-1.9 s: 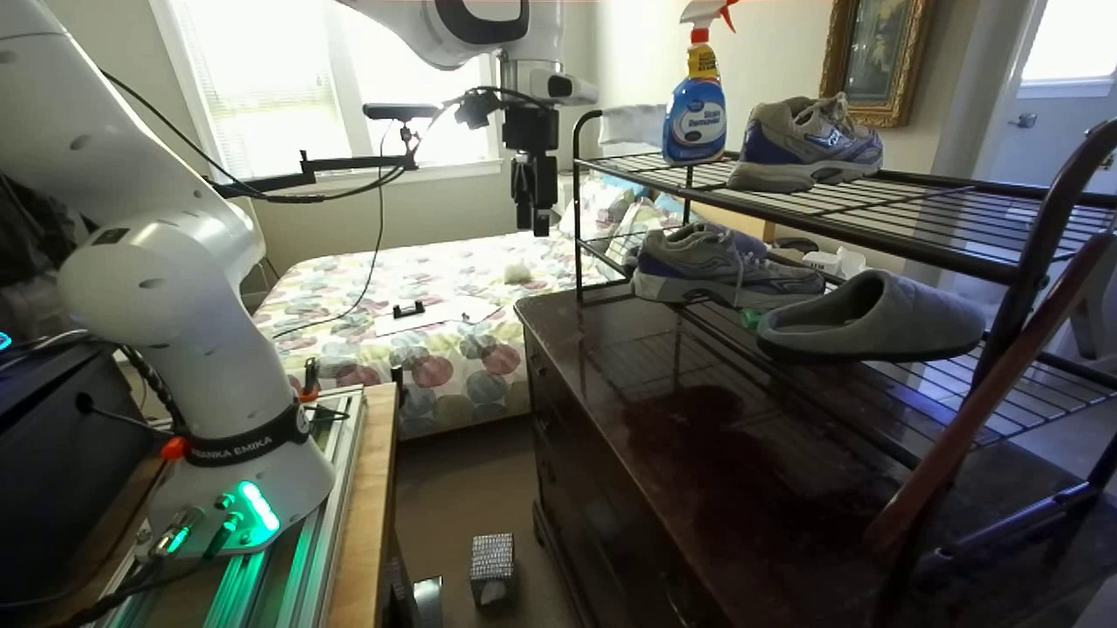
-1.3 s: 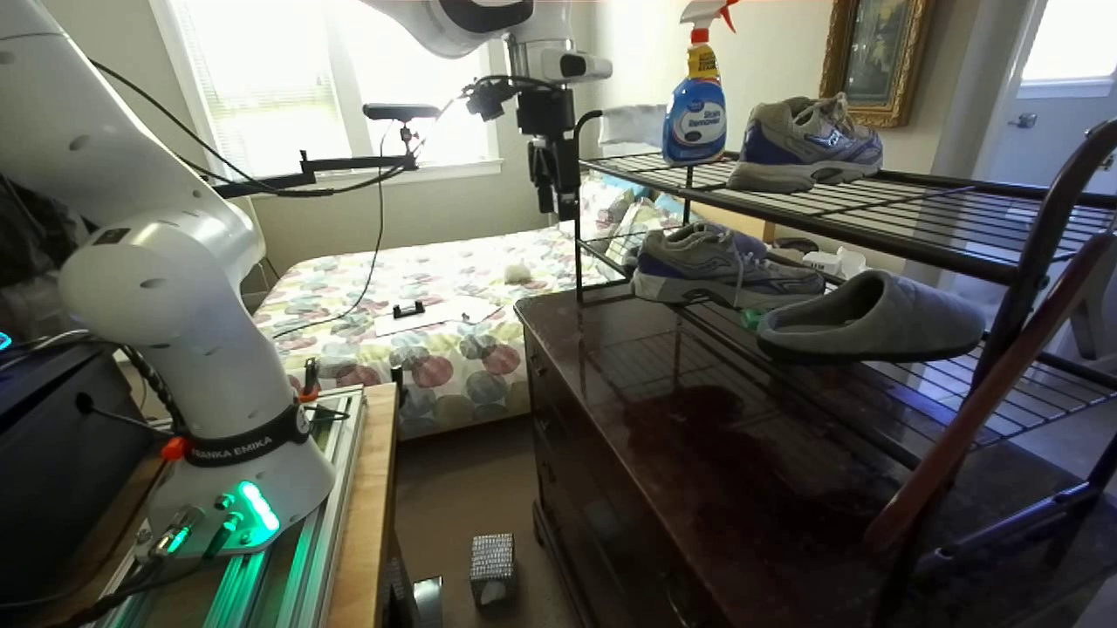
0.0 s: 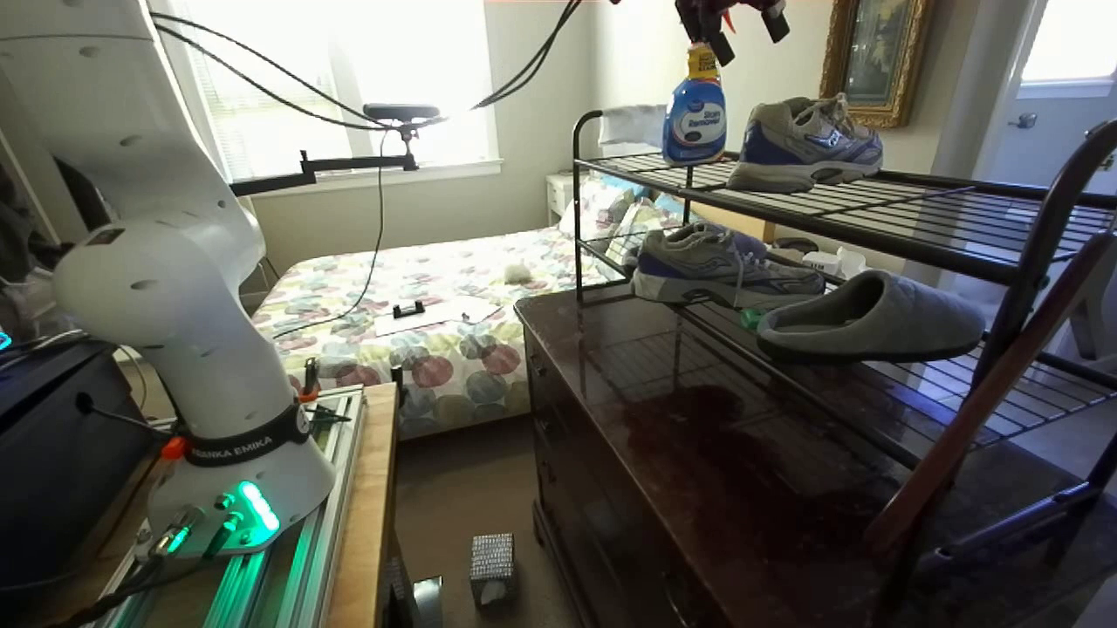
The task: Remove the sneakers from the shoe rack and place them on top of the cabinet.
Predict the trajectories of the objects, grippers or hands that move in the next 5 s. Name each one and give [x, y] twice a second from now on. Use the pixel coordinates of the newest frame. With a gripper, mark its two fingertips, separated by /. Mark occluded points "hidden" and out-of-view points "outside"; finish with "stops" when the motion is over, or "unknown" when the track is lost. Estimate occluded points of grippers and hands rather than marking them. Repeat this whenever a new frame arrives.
white and purple sneaker: [806, 147] [806, 147] [806, 147] [802, 144] [783, 133] [763, 121] [679, 144] [597, 178] [588, 223] [579, 267] [576, 306]
gripper: [782, 37]/[733, 61] [807, 86]/[756, 103] [804, 124]/[755, 136] [785, 141]/[757, 147] [777, 142]/[769, 144] [748, 112]/[742, 114] [651, 133]/[646, 134] [540, 177]/[538, 177] [480, 228]/[479, 227] [504, 255]/[503, 254] [561, 286]/[560, 284]

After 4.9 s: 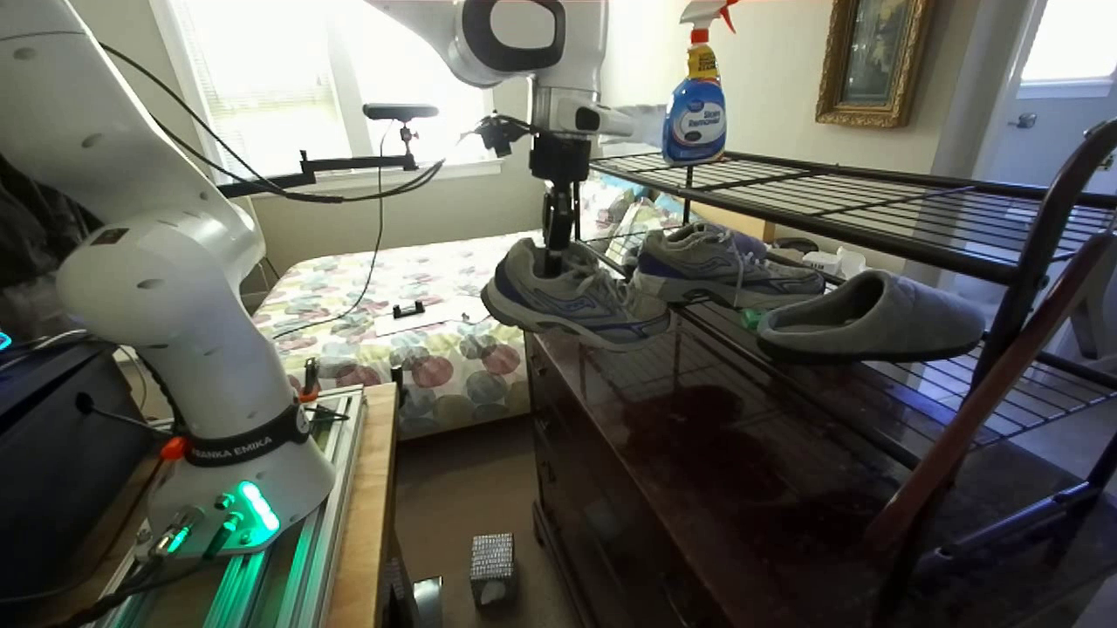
white and purple sneaker: [572, 300] [587, 321] [597, 340] [613, 349] [624, 346] [626, 349] [637, 352] [653, 351] [660, 356] [664, 364] [668, 372]
gripper: [553, 275]/[553, 273] [572, 307]/[571, 306] [574, 311]/[573, 310] [585, 338]/[585, 336] [599, 324]/[599, 324] [601, 327]/[601, 326] [608, 338]/[607, 338] [626, 337]/[625, 336] [638, 334]/[636, 334] [645, 335]/[638, 335] [642, 324]/[623, 323]

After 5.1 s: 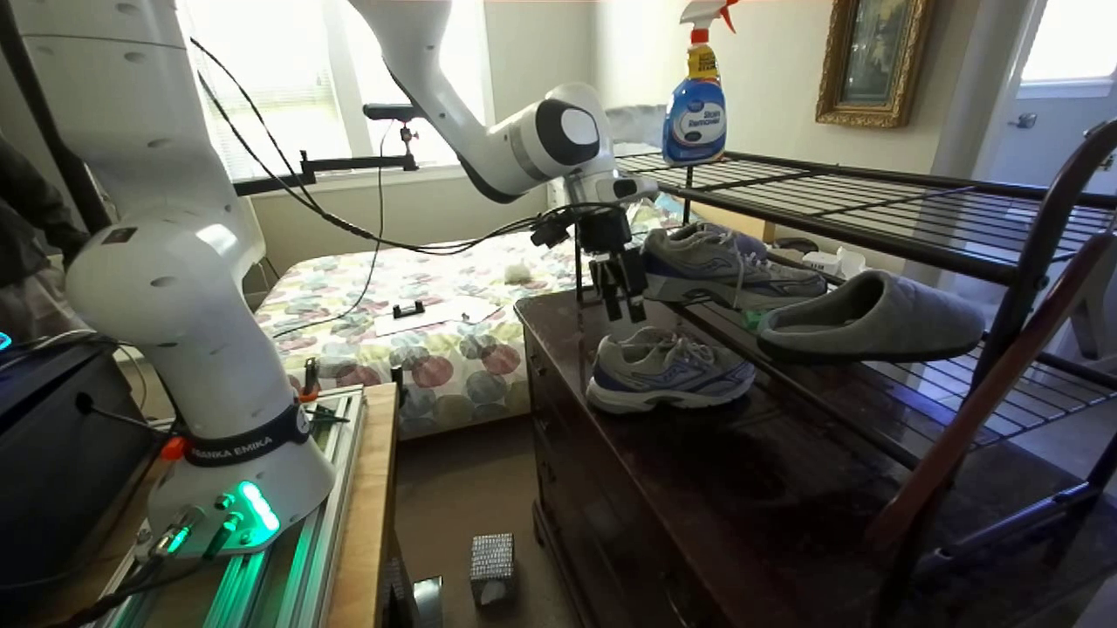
gripper: [640, 322]/[619, 321] [608, 313]/[581, 309] [579, 284]/[572, 277] [574, 274]/[575, 262] [607, 255]/[620, 229] [636, 247]/[657, 209] [645, 257]/[663, 214] [657, 277]/[666, 233] [657, 277]/[667, 233] [655, 289]/[663, 243] [659, 287]/[660, 242]

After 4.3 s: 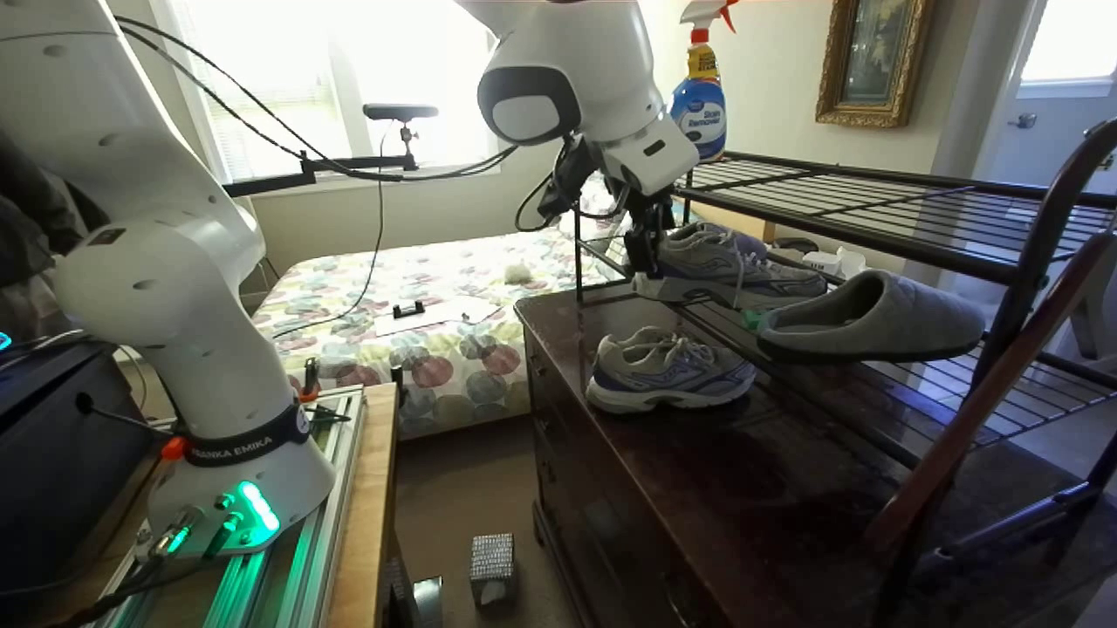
white and purple sneaker: [724, 269] [724, 269] [724, 269] [724, 269] [724, 269] [724, 269] [724, 269] [718, 277] [713, 286] [671, 283] [611, 277]
gripper: [656, 279]/[668, 233] [658, 295]/[661, 249] [664, 286]/[666, 240] [669, 276]/[670, 233] [667, 279]/[668, 236] [662, 282]/[666, 248] [667, 270]/[669, 255] [672, 272]/[675, 260] [675, 296]/[678, 288] [617, 305]/[618, 297] [580, 276]/[580, 269]

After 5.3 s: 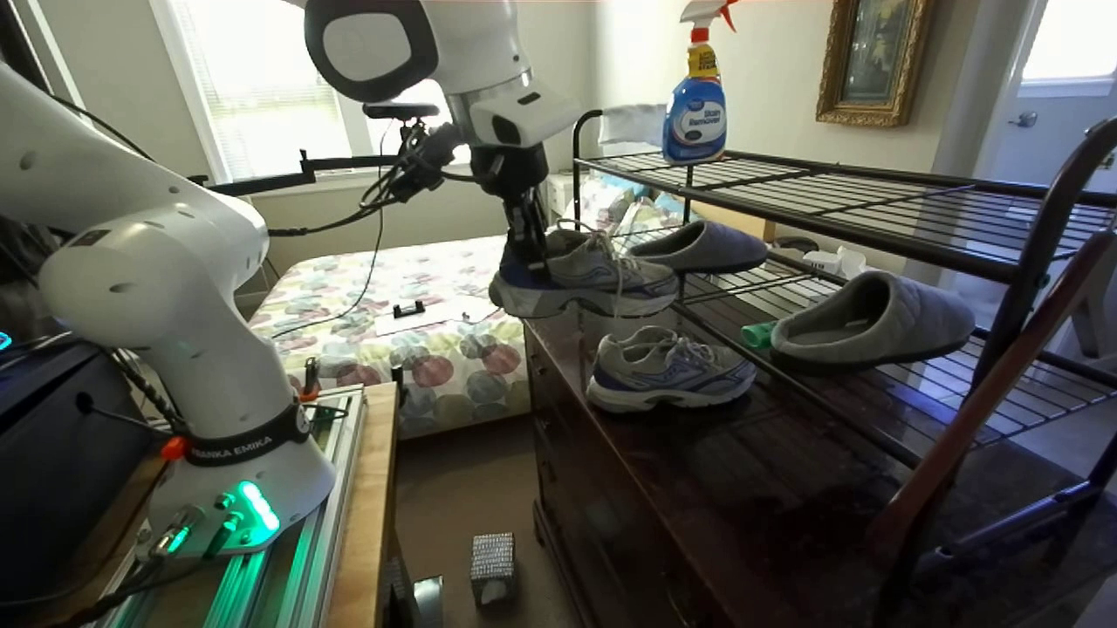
white and purple sneaker: [581, 277] [541, 277] [526, 276] [532, 289] [533, 299] [551, 304] [569, 303] [578, 304] [587, 309] [596, 316] [606, 317]
gripper: [544, 283]/[545, 277] [513, 274]/[513, 269] [506, 271]/[506, 267] [518, 282]/[518, 278] [508, 293]/[510, 289] [520, 300]/[523, 296] [544, 290]/[547, 285] [533, 305]/[536, 300] [547, 305]/[550, 301] [557, 317]/[559, 313] [569, 318]/[571, 314]

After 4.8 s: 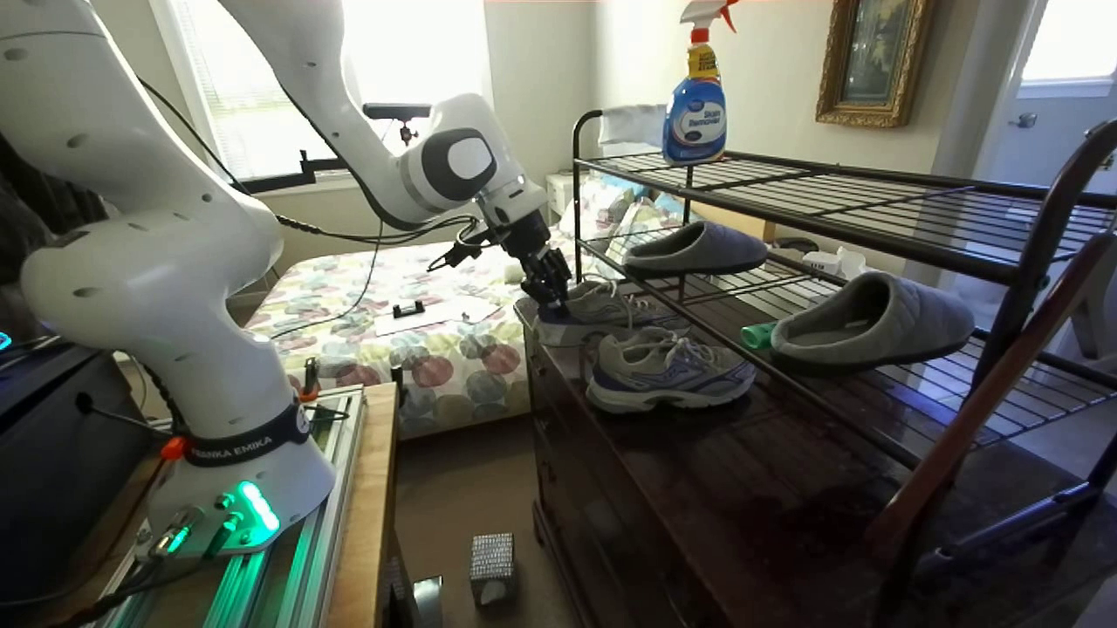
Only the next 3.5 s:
white and purple sneaker: [604, 316] [610, 318] [619, 319] [629, 320] [632, 333] [635, 345] stops
gripper: [565, 317]/[567, 312] [572, 320]/[574, 315] [580, 320]/[582, 315] [591, 321]/[593, 317] [597, 325]/[601, 316] [596, 327]/[605, 306] [581, 337]/[580, 314] [562, 334]/[552, 320]

